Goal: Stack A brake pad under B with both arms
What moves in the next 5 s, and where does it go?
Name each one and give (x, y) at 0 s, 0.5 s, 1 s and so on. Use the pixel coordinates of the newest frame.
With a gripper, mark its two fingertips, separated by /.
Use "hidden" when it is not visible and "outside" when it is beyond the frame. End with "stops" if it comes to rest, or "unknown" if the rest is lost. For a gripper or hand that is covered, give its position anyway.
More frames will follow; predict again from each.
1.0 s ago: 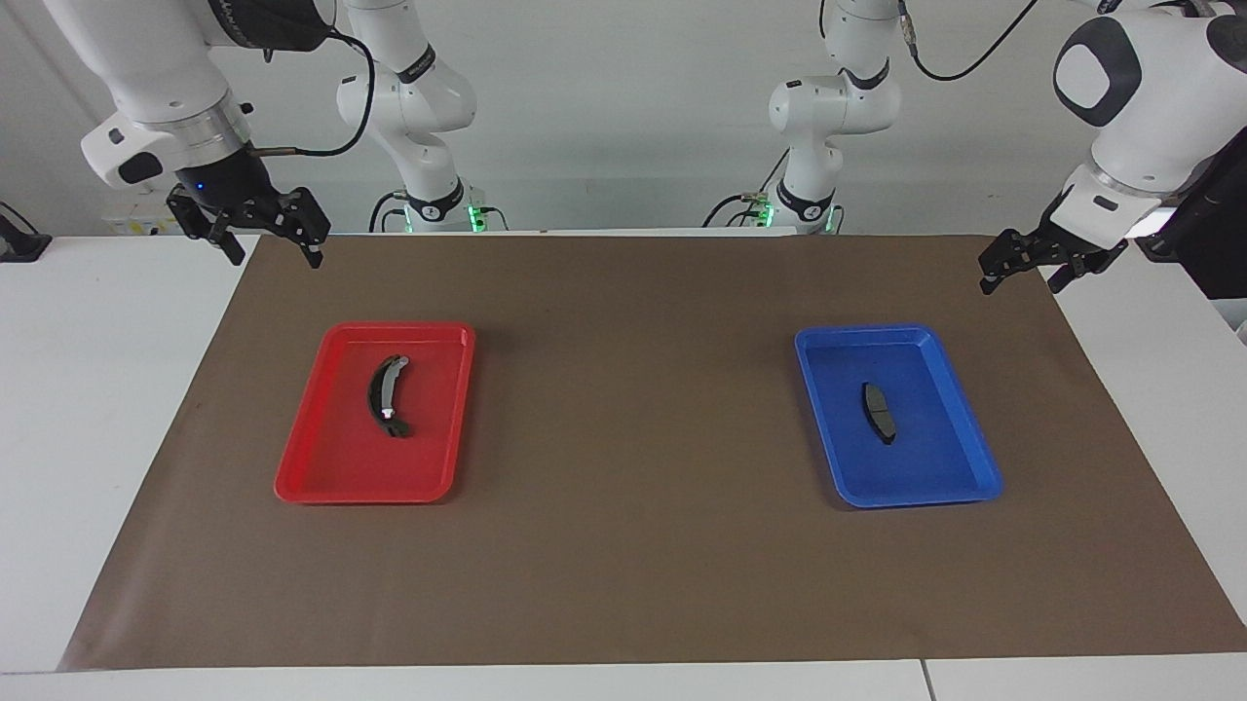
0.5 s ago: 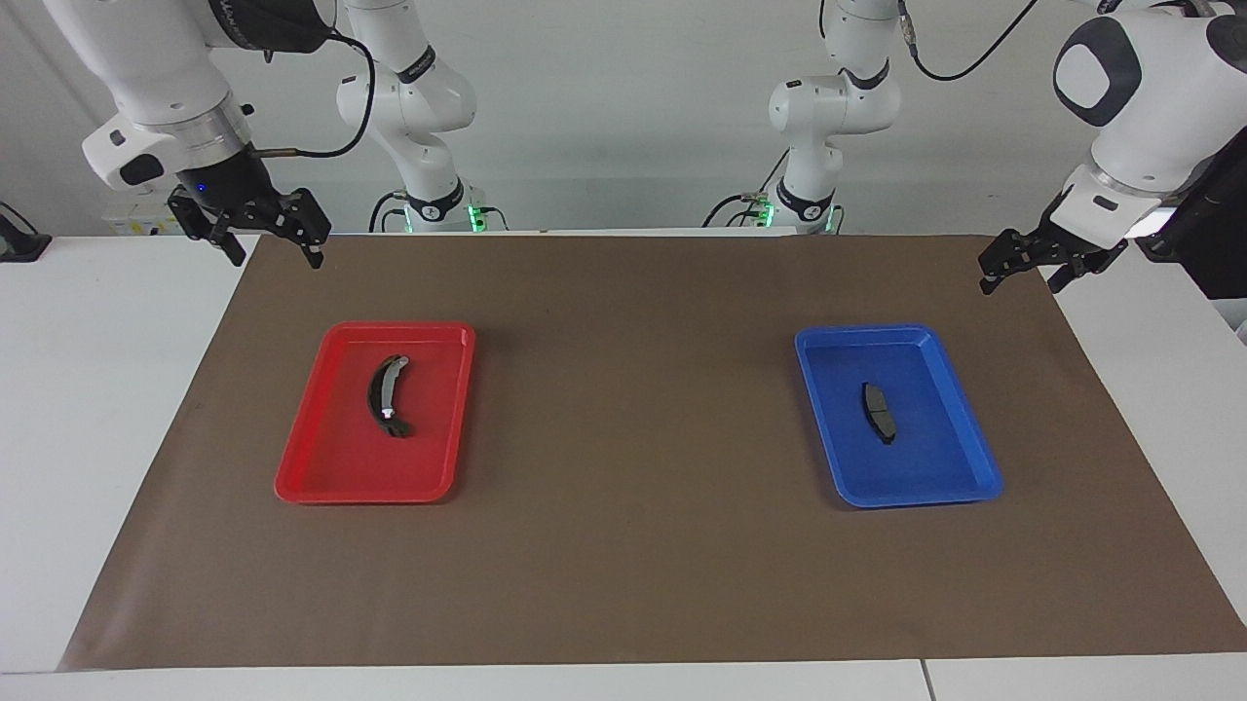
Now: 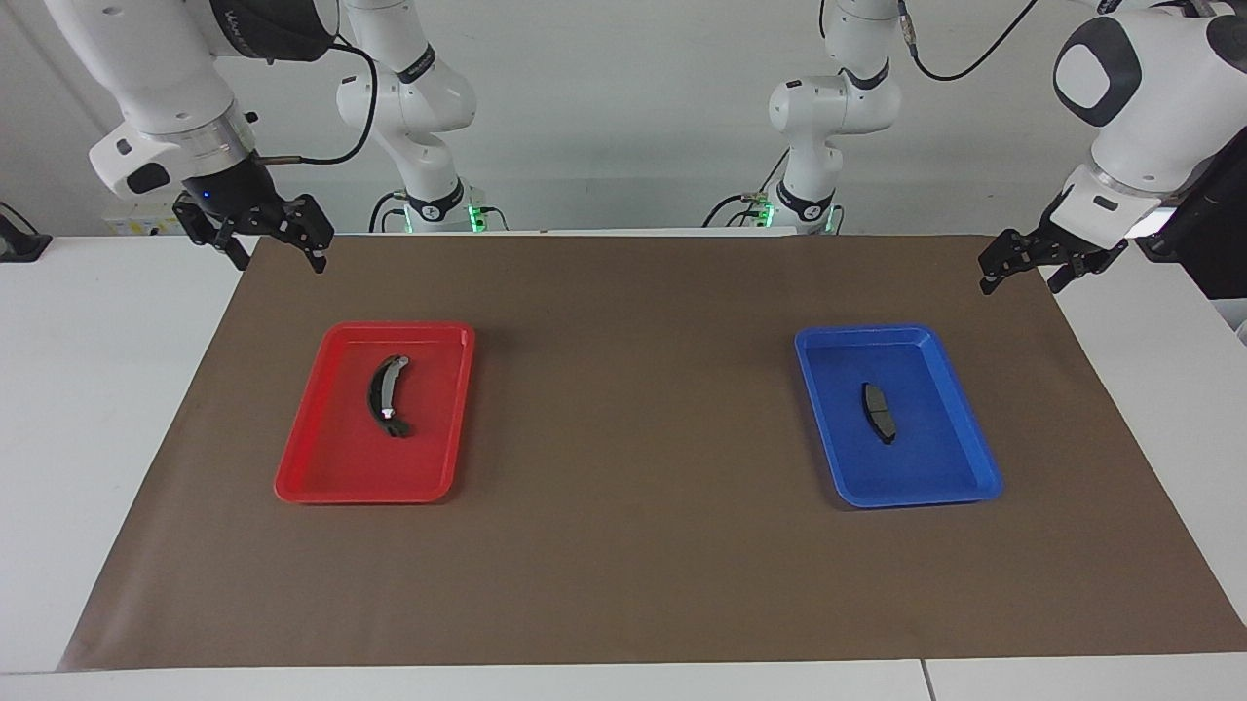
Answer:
curved brake shoe with silver edge: (388, 395) (388, 395) (388, 395) (388, 395) (388, 395) (396, 395) (445, 396) (555, 398) (577, 405) (576, 406) (597, 401)
small dark brake pad: (879, 411) (879, 411) (879, 411) (879, 411) (879, 411) (879, 410) (872, 406) (768, 384) (677, 387) (653, 386) (653, 386)
robot's left gripper: (990, 288)/(1054, 286) (989, 288)/(1053, 286) (956, 323)/(1019, 323) (912, 369)/(969, 371) (876, 399)/(927, 400) (855, 405)/(895, 404) (867, 397)/(888, 397) (746, 373)/(768, 372) (665, 381)/(685, 382) (632, 376)/(664, 379) (690, 365)/(743, 367)
robot's right gripper: (245, 265)/(317, 268) (300, 334)/(363, 335) (346, 394)/(402, 389) (346, 399)/(399, 392) (360, 400)/(399, 395) (369, 401)/(393, 398) (429, 396)/(454, 394) (543, 397)/(568, 396) (556, 403)/(580, 402) stops

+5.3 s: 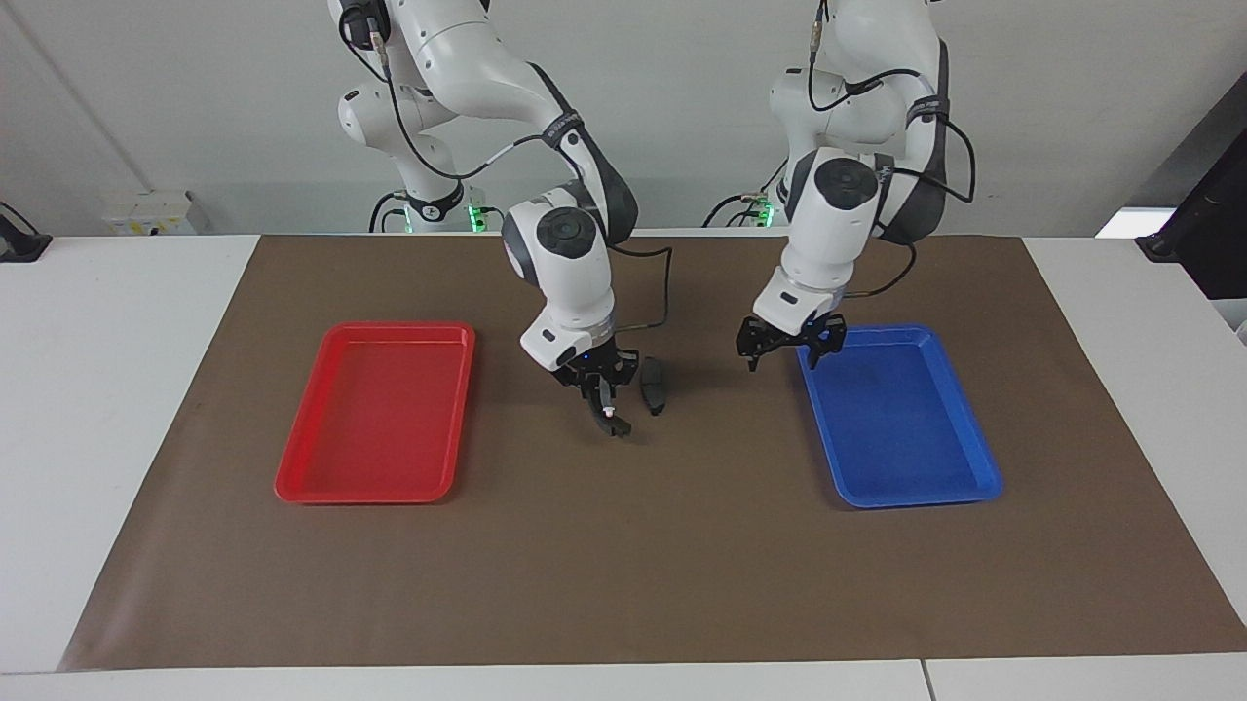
curved brake shoe with silver edge: (608, 397) (649, 385) stops
robot's left gripper: (758, 368)/(812, 365) (880, 338)/(939, 337) (929, 307)/(991, 309) (964, 274)/(1029, 274) (975, 273)/(1043, 272) (978, 274)/(1045, 273) (1013, 268)/(1081, 268) (1009, 269)/(1077, 269) (1009, 269)/(1077, 270) (1008, 269)/(1076, 270) (998, 270)/(1067, 272)
robot's right gripper: (588, 395)/(612, 395) (628, 386)/(651, 386) (628, 387)/(651, 387) (631, 386)/(654, 386) (624, 383)/(665, 382) (560, 397)/(616, 400) (387, 358)/(448, 367) (259, 295)/(326, 302) (258, 266)/(329, 272) (261, 265)/(332, 272) (259, 244)/(331, 250)

